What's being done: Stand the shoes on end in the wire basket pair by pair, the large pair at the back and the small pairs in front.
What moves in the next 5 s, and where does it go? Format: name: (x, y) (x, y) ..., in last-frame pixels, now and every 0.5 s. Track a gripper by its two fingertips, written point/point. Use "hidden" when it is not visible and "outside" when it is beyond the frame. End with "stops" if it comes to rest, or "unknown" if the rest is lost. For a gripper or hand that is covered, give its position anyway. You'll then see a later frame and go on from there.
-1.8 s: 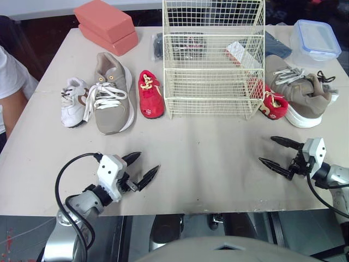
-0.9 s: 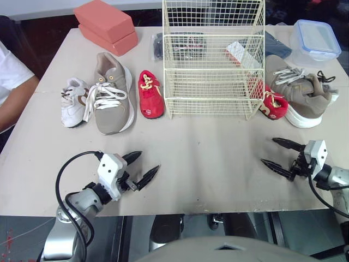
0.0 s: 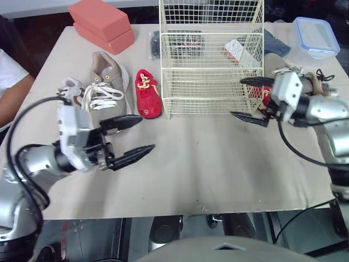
left gripper: (143, 118)/(155, 145) (136, 114)/(150, 145) (132, 112)/(146, 144) (131, 113)/(146, 146) (130, 114)/(143, 148) (115, 94)/(134, 130) (103, 90)/(123, 120) (107, 92)/(125, 121) (148, 90)/(158, 125) (169, 88)/(176, 123) (176, 91)/(181, 128)
right gripper: (240, 81)/(230, 112) (234, 85)/(229, 110) (230, 93)/(229, 104) (230, 101)/(230, 107) (229, 104)/(228, 109) (228, 105)/(227, 110) (227, 103)/(228, 108) (237, 85)/(233, 112) (316, 83)/(295, 103) (337, 91)/(313, 99) (320, 97)/(311, 100)

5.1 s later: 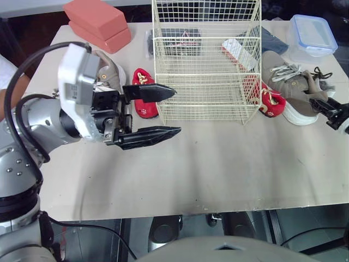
large taupe sneaker: (293, 88) (298, 70) (324, 14) (195, 89) (184, 118) (179, 132) (180, 137) (188, 121) (202, 90) (216, 60) (219, 53)
left gripper: (177, 92)/(182, 129) (175, 89)/(180, 125) (160, 81)/(166, 116) (119, 80)/(127, 116) (139, 93)/(141, 127) (160, 106)/(158, 138) (173, 119)/(169, 141) (178, 107)/(176, 122) (181, 78)/(183, 92) (184, 49)/(190, 62) (190, 44)/(196, 55)
right gripper: (316, 98)/(310, 100) (326, 85)/(320, 87) outside (284, 87)/(276, 99) (244, 103)/(249, 114) (222, 114)/(233, 123) (218, 118)/(229, 126) (231, 95)/(234, 110) (254, 55)/(243, 81) (276, 15)/(253, 52) (263, 20)/(240, 41)

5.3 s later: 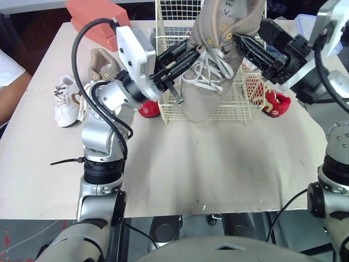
cream wire basket: (211, 60) (211, 60) (211, 58) (211, 58) (212, 58) (214, 58) (217, 59) (218, 59) (216, 59) stops
large taupe sneaker: (221, 49) (218, 50) (227, 20) (235, 5) (237, 10) (240, 22) (244, 28) (246, 31) (244, 32) (240, 32) (241, 32)
left gripper: (193, 40)/(200, 51) (192, 38)/(208, 58) (173, 27)/(196, 60) (160, 35)/(180, 63) (150, 30)/(171, 55) (139, 18)/(163, 40) (141, 27)/(164, 50) (144, 29)/(166, 53) (144, 30)/(166, 55) (125, 37)/(147, 54) (88, 52)/(108, 55)
right gripper: (255, 23)/(232, 34) (250, 16)/(238, 24) outside outside outside (265, 0)/(258, 0) (274, 0)/(265, 0) (279, 6)/(265, 12) (285, 12)/(261, 23) (273, 24)/(243, 45) (226, 59)/(209, 91)

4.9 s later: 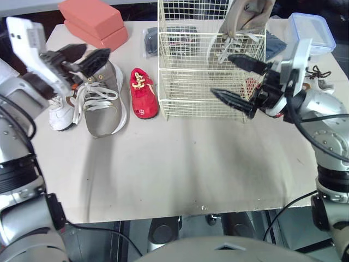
large taupe sneaker: (104, 95) (107, 91) (107, 91) (107, 91) (107, 91) (105, 86) (99, 69) (125, 42) (158, 13) (177, 4) (185, 9)
left gripper: (87, 46)/(110, 50) (92, 76)/(99, 76) (96, 81)/(101, 83) (100, 86)/(104, 90) (100, 87)/(103, 91) (95, 80)/(98, 83) (86, 63)/(88, 67) outside outside outside (164, 0)/(171, 2)
right gripper: (228, 57)/(210, 90) (220, 68)/(204, 98) (219, 67)/(202, 98) (217, 67)/(199, 97) (218, 74)/(203, 105) (217, 75)/(203, 106) (216, 72)/(201, 104) (233, 52)/(212, 82) (254, 27)/(225, 56) (267, 17)/(234, 44) (272, 17)/(238, 42)

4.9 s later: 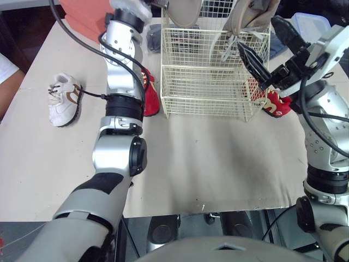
large taupe sneaker: (184, 7) (189, 19) (191, 25) (196, 29) (199, 31) stops
small red shoe: (269, 98) (269, 98) (269, 98) (269, 98) (271, 99) (271, 99) (271, 99) (276, 96) (296, 81) (283, 83) (248, 96)
left gripper: (164, 0)/(170, 2) (165, 0)/(174, 3) (170, 8)/(183, 11) (164, 23)/(182, 27) (159, 33)/(183, 49) (171, 48)/(189, 79) (197, 91)/(202, 125) (198, 92)/(203, 126) (199, 93)/(206, 125) (193, 94)/(200, 125) (182, 95)/(187, 126)
right gripper: (272, 17)/(238, 43) (272, 17)/(238, 42) (271, 19)/(237, 43) (270, 20)/(236, 44) (280, 39)/(249, 61) (302, 76)/(276, 94) (300, 99)/(278, 113) (300, 98)/(282, 108) (321, 86)/(312, 92) (310, 86)/(306, 91) (278, 95)/(276, 102)

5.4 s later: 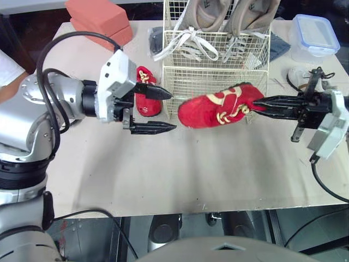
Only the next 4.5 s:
small red shoe: (221, 106) (205, 113) (208, 111) (218, 91) (220, 84) (224, 71) (256, 29) (254, 44) (252, 59) (250, 65)
left gripper: (173, 96)/(177, 127) (183, 108)/(186, 136) (186, 111)/(190, 127) (193, 99)/(199, 110) (196, 94)/(203, 105) (194, 89)/(203, 106) (181, 72)/(197, 95) (175, 64)/(192, 88) (168, 55)/(188, 81) (146, 48)/(167, 68)
right gripper: (252, 102)/(252, 110) (235, 110)/(238, 118) (239, 91)/(237, 122) (245, 82)/(233, 107) (239, 78)/(232, 84) (246, 63)/(239, 70) (286, 18)/(277, 26) (281, 34)/(267, 39) (276, 50)/(256, 53) (274, 61)/(252, 73)

